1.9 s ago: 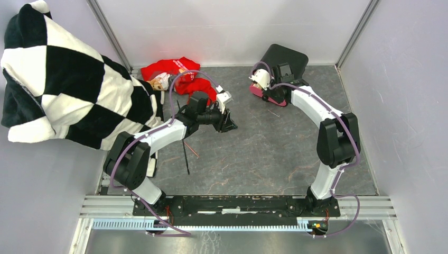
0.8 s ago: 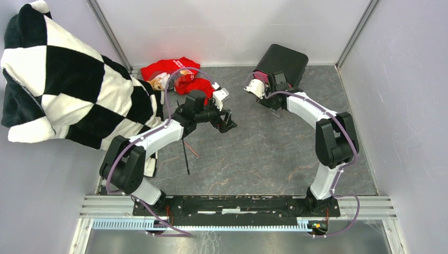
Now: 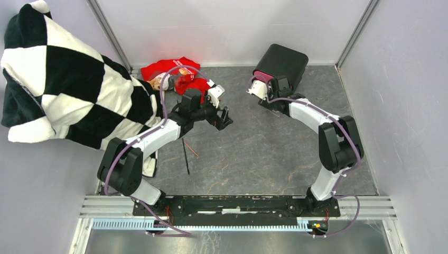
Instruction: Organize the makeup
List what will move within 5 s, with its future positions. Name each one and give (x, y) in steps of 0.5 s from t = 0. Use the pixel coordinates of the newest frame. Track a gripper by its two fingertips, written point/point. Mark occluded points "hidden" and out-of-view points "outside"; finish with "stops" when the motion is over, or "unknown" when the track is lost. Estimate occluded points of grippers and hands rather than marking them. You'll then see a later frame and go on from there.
pink top drawer: (272, 80) (272, 80) (272, 80) (272, 80) (272, 80) (272, 84) (268, 89) (266, 92) stops
robot's left gripper: (221, 109)/(233, 121) (233, 91)/(245, 100) (259, 90)/(268, 92) (270, 86)/(276, 83) (272, 86)/(276, 84) (271, 90)/(274, 88) (257, 112)/(265, 107) (231, 119)/(242, 123) (196, 116)/(206, 126) (192, 112)/(199, 121) (196, 116)/(199, 119)
robot's right gripper: (275, 104)/(280, 94) (285, 98)/(296, 88) (287, 108)/(298, 101) (288, 110)/(299, 103) (289, 111)/(300, 105) (290, 110)/(302, 103) (291, 110)/(302, 103) (287, 111)/(298, 103) (281, 113)/(290, 104) stops

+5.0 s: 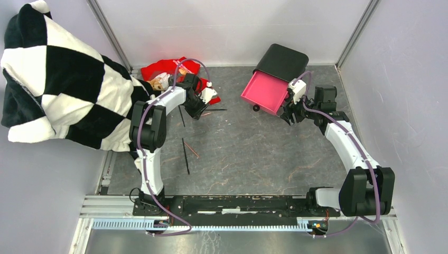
thin rose-gold makeup pencil: (201, 115) (206, 125) (215, 133) (218, 139) (218, 141) (218, 140) (219, 131) (221, 118) (221, 112) stops
robot's left gripper: (196, 117)/(199, 119) (201, 129)/(201, 129) (217, 125)/(217, 125) (219, 118)/(223, 131) (218, 134)/(221, 146) (222, 139)/(223, 140) (221, 138)/(221, 138) (238, 103)/(238, 103) (228, 102)/(230, 118) (215, 99)/(220, 111) (212, 99)/(218, 110)
robot's right gripper: (280, 116)/(290, 107) (280, 116)/(289, 108) (280, 117)/(289, 108) (279, 116)/(288, 108) (279, 117)/(288, 108) (279, 117)/(288, 108) (279, 118)/(288, 109) (282, 117)/(291, 108) (282, 115)/(292, 107) (278, 117)/(287, 107) (254, 115)/(260, 103)

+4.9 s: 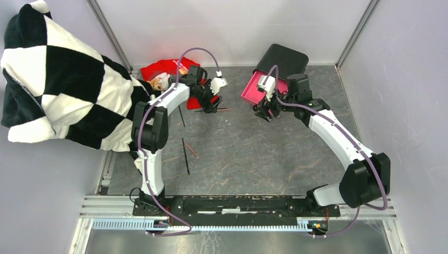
thin black makeup brush: (211, 110) (211, 110) (211, 110) (210, 115) (209, 120) stops
thin rose-gold makeup pencil: (221, 109) (221, 109) (221, 109) (221, 113) (220, 119) (218, 123) stops
robot's left gripper: (211, 100)/(217, 112) (215, 102)/(220, 112) (217, 108)/(220, 114) (218, 113)/(218, 115) (216, 119)/(216, 119) (212, 122)/(214, 129) (205, 123)/(208, 131) (204, 124)/(204, 126) (205, 122)/(205, 122) (206, 123)/(206, 123) (206, 118)/(208, 123)
robot's right gripper: (255, 113)/(261, 101) (255, 119)/(260, 108) (255, 120)/(261, 109) stops

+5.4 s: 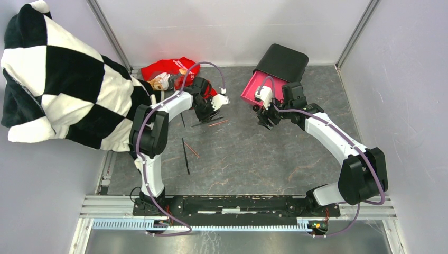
thin black makeup brush: (208, 122) (208, 122) (208, 121) (208, 121) (208, 121) (217, 115) (227, 109) (237, 120) (244, 138) (245, 142) (244, 145)
robot's left gripper: (207, 117)/(209, 122) (209, 117)/(211, 122) (212, 118)/(213, 121) (214, 120)/(214, 120) (214, 119)/(214, 119) (212, 119)/(212, 119) (218, 104)/(218, 104) (255, 90)/(255, 90) (229, 107)/(234, 119) (193, 91)/(208, 102) (190, 91)/(206, 102)
robot's right gripper: (258, 123)/(264, 111) (258, 123)/(264, 111) (258, 123)/(264, 111) (258, 123)/(264, 111) (258, 122)/(264, 111) (259, 123)/(264, 111) (265, 117)/(272, 106) (284, 107)/(294, 97) (271, 117)/(278, 105) (246, 138)/(246, 126) (250, 145)/(248, 135)

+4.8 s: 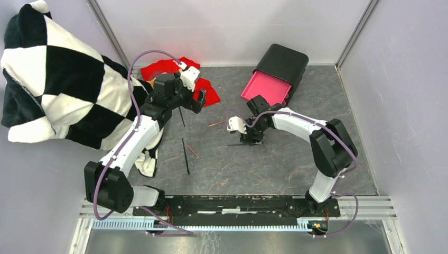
thin black makeup brush: (244, 145) (244, 145) (243, 140) (239, 131) (236, 122) (246, 84) (259, 91) (266, 97) stops
robot's left gripper: (190, 90)/(206, 100) (191, 95)/(207, 106) (191, 94)/(206, 106) (187, 90)/(203, 101) (179, 88)/(197, 97) (176, 88)/(195, 96) (175, 88)/(194, 96) (178, 89)/(196, 97) (171, 88)/(190, 94) (161, 79)/(182, 84) (160, 78)/(181, 84)
robot's right gripper: (249, 145)/(247, 134) (250, 145)/(249, 140) (249, 143)/(249, 142) (249, 142)/(249, 142) (242, 124)/(242, 124) (255, 82)/(255, 82) (268, 89)/(268, 89) (269, 95)/(269, 80) (229, 106)/(228, 89) (218, 124)/(216, 111) (217, 126)/(215, 117)

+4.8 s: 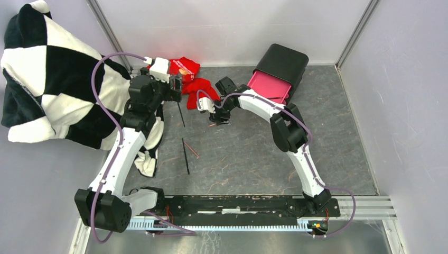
thin rose-gold makeup pencil: (218, 123) (218, 123) (218, 123) (222, 120) (226, 117) (231, 109) hidden (262, 95) hidden hidden hidden
robot's left gripper: (161, 79)/(182, 84) (160, 79)/(181, 85) (161, 81)/(182, 86) (161, 81)/(182, 86) (161, 81)/(182, 86) (162, 81)/(182, 86) (162, 82)/(183, 87) (169, 87)/(188, 93) (177, 105)/(192, 109) (178, 110)/(190, 113) (177, 111)/(185, 113)
robot's right gripper: (217, 124)/(215, 115) (216, 125)/(214, 118) (217, 127)/(216, 122) (218, 127)/(218, 127) (224, 131)/(224, 131) (235, 101)/(235, 101) (259, 87)/(259, 87) (262, 95)/(263, 83) (258, 95)/(263, 80) (255, 114)/(259, 101) (254, 116)/(257, 104)

